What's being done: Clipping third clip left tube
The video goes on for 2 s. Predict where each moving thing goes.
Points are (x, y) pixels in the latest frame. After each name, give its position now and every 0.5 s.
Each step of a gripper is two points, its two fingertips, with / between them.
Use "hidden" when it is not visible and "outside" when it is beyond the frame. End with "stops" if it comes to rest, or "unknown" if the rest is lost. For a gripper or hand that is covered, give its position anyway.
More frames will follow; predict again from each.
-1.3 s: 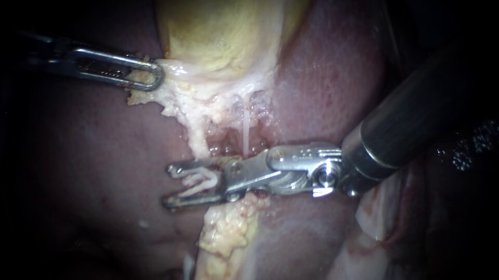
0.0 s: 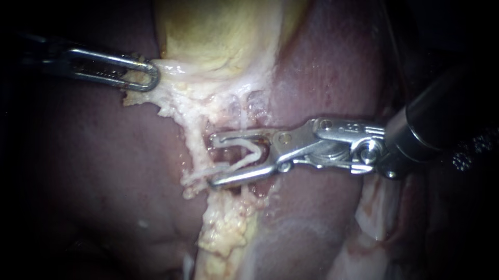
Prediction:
white surgical clip: (236, 157) (216, 156) (196, 155) (190, 153) (192, 151)
right gripper: (211, 140)/(209, 183) (188, 140)/(188, 181) (166, 139)/(167, 180) (160, 136)/(161, 177) (161, 136)/(161, 171)

